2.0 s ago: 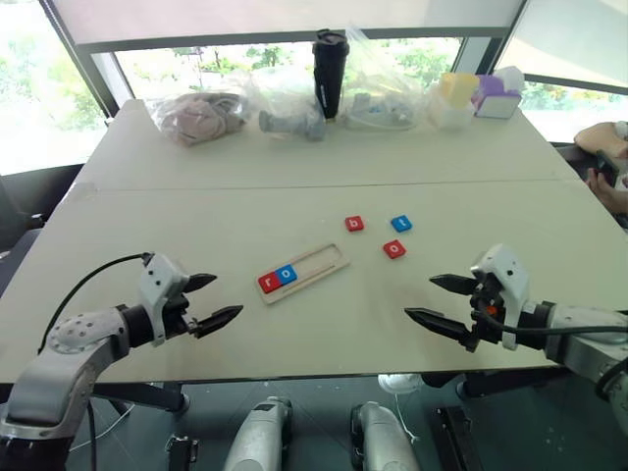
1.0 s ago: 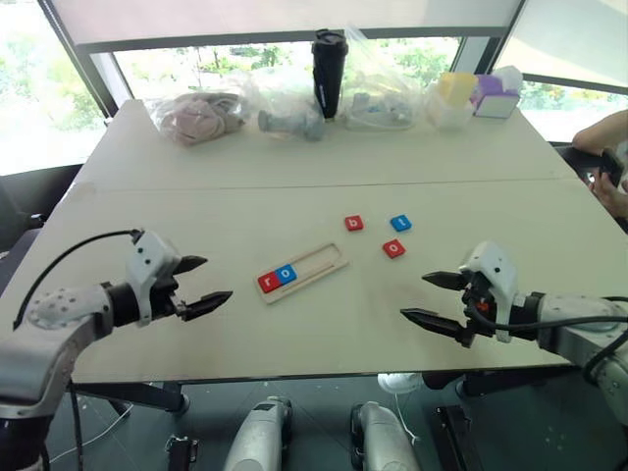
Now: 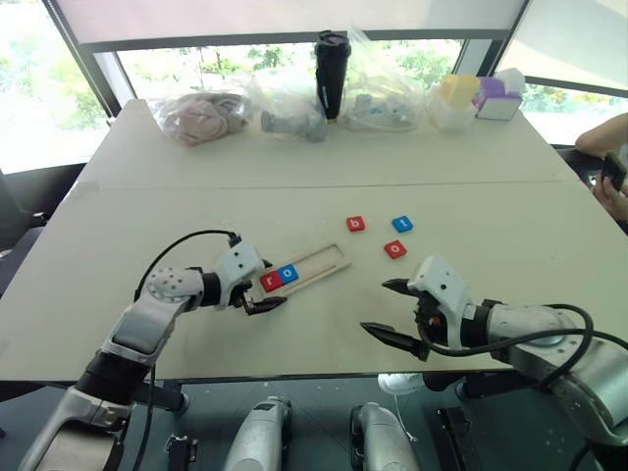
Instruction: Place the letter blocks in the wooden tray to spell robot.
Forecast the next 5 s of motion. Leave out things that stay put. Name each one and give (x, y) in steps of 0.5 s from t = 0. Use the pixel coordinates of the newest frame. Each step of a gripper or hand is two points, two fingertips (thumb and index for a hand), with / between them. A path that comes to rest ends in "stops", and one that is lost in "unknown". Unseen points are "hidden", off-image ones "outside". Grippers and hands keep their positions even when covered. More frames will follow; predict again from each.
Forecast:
wooden tray: (304, 272) (312, 264) (317, 292) (319, 293) (311, 294) (304, 294) (301, 294) (303, 294) stops
red letter r block: (271, 282) (279, 266) (286, 286) (286, 289) (279, 289) (273, 289) (270, 289) (271, 289) stops
blue letter o block: (287, 274) (303, 261) (309, 287) (310, 289) (303, 289) (297, 289) (294, 289) (294, 289) stops
red letter b block: (355, 224) (360, 224) (360, 224) (360, 224) (351, 223) (344, 222) (338, 221) (397, 256) (401, 281) (400, 286) (402, 288)
red letter o block: (395, 249) (399, 250) (400, 250) (400, 250) (391, 249) hidden hidden (381, 245) (382, 246) stops
blue letter t block: (402, 224) (407, 225) (407, 225) (407, 225) hidden hidden hidden (387, 220) (388, 220) stops
left gripper: (274, 265)/(287, 298) (281, 252)/(289, 286) (290, 272)/(286, 307) (290, 271)/(288, 313) (259, 237)/(270, 275) (236, 229)/(257, 263) (236, 228)/(261, 260) (265, 230)/(286, 267) (273, 240)/(289, 280) (270, 247)/(281, 289) (268, 257)/(275, 304)
right gripper: (381, 285)/(359, 324) (392, 280)/(370, 316) (400, 282)/(375, 315) (394, 268)/(370, 303) (375, 217)/(350, 236) (350, 209)/(329, 224) (343, 213)/(328, 224) (403, 251)/(386, 256) (418, 268)/(400, 280) (435, 257)/(415, 286) (419, 266)/(412, 306)
human hand: (606, 179)/(599, 175) (612, 183)/(603, 180) (612, 183)/(603, 180) (611, 182)/(603, 178) (600, 175)/(592, 170) (587, 170)/(580, 165) (581, 167)/(573, 164) (583, 166)/(575, 162) (586, 166)/(579, 162) (587, 166)/(580, 162) (591, 168)/(584, 164)

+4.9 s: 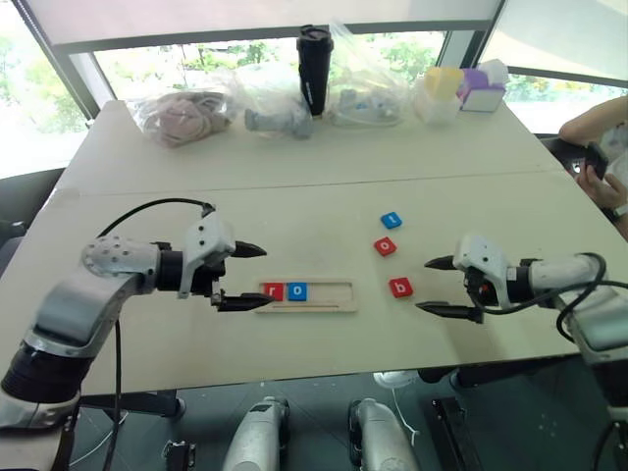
red letter b block: (400, 287) (405, 288) (392, 288) (337, 285) (324, 287) (317, 285) (322, 285) (325, 288) (321, 288) (318, 288) (314, 288)
left gripper: (267, 253)/(275, 298) (270, 270)/(276, 320) (271, 270)/(277, 320) (259, 268)/(268, 316) (258, 267)/(269, 312) (260, 265)/(272, 310) (262, 265)/(274, 310) (263, 265)/(276, 309) stops
right gripper: (424, 265)/(414, 304) (404, 272)/(405, 309) (391, 277)/(391, 298) (337, 274)/(336, 296) (324, 276)/(324, 297) (316, 274)/(317, 295) (320, 274)/(322, 295) (324, 277)/(325, 298) (321, 277)/(321, 298) (318, 277)/(318, 297) (314, 277)/(314, 298)

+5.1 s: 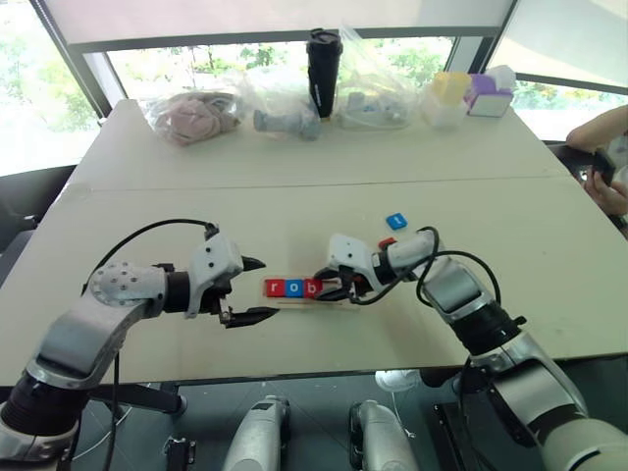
red letter o block: (391, 247) hidden (390, 246) (391, 247) hidden (387, 246) (388, 246) (444, 240) (404, 279) (408, 287) (410, 287)
left gripper: (267, 266)/(281, 309) (268, 265)/(282, 309) (266, 264)/(280, 308) (266, 264)/(280, 308) (266, 264)/(280, 308) (279, 246)/(290, 292) (279, 249)/(289, 293) (283, 240)/(294, 287) (287, 250)/(296, 294) (286, 254)/(293, 298) (286, 266)/(290, 314)
right gripper: (313, 277)/(313, 298) (311, 264)/(311, 304) (311, 274)/(310, 314) (307, 278)/(306, 319) (331, 230)/(319, 266) (414, 224)/(382, 237) (394, 236)/(375, 247) (450, 235)/(432, 240) (411, 275)/(394, 278) (434, 238)/(398, 252) (418, 267)/(405, 303)

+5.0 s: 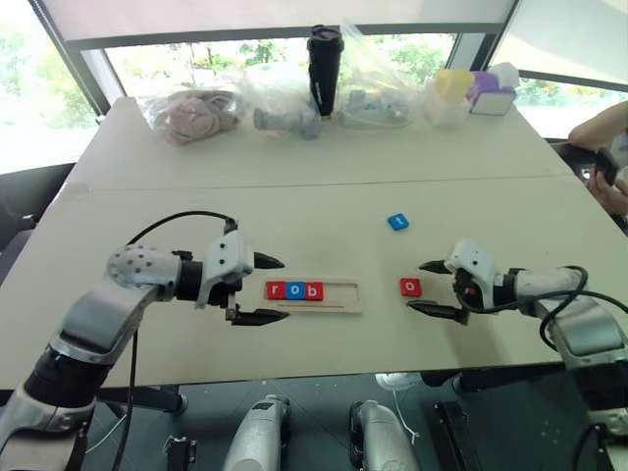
red letter o block: (410, 287) (391, 277) (365, 265) (343, 281) (332, 286) (331, 286) (332, 286) (331, 287) (330, 287) (328, 288) (327, 293)
right gripper: (418, 267)/(405, 303) (395, 261)/(388, 290) (368, 255)/(366, 276) (345, 271)/(345, 292) (333, 275)/(334, 296) (332, 275)/(332, 296) (333, 275)/(333, 297) (331, 272)/(331, 298) (334, 248)/(332, 288) (339, 235)/(332, 274) (333, 239)/(328, 279)

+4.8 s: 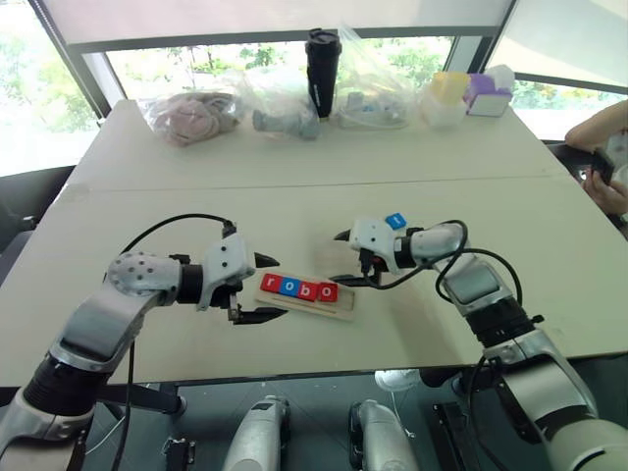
blue letter t block: (395, 222) (396, 222) (392, 221) (389, 220) (400, 216) (406, 247) (403, 274) (400, 280) (397, 287) (383, 291) (362, 296)
left gripper: (281, 264)/(289, 311) (281, 264)/(289, 310) (284, 261)/(293, 308) (273, 230)/(289, 274) (266, 209)/(287, 249) (275, 231)/(291, 274) (282, 249)/(292, 295) (282, 252)/(289, 300) (283, 256)/(287, 305) (281, 258)/(285, 306) (277, 259)/(283, 307)
right gripper: (333, 238)/(329, 279) (333, 239)/(328, 280) (379, 216)/(366, 240) (397, 206)/(378, 220) (405, 207)/(388, 216) (411, 241)/(394, 246) (409, 264)/(392, 275) (408, 265)/(393, 288) (407, 266)/(393, 300) (389, 273)/(379, 306) (365, 282)/(359, 309)

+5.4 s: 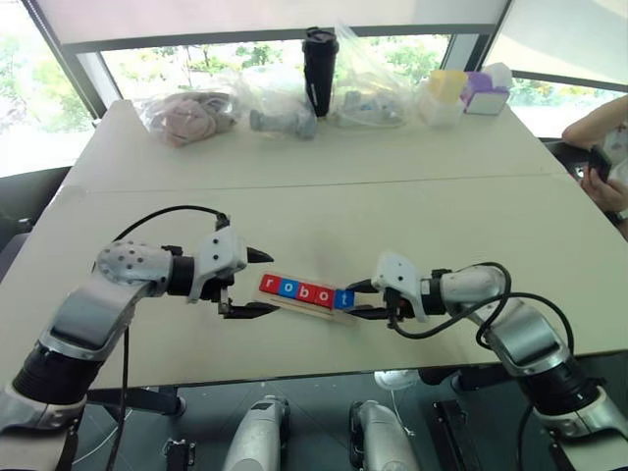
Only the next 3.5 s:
left gripper: (275, 260)/(281, 307) (276, 259)/(282, 306) (277, 258)/(283, 305) (277, 258)/(284, 304) (268, 249)/(280, 293) (248, 242)/(266, 281) (233, 261)/(253, 296) (218, 280)/(240, 310)
right gripper: (345, 288)/(343, 311) (347, 288)/(345, 310) (345, 288)/(342, 310) (343, 283)/(339, 315) (363, 253)/(351, 293) (395, 231)/(371, 261) (397, 258)/(375, 289) (400, 285)/(379, 318)

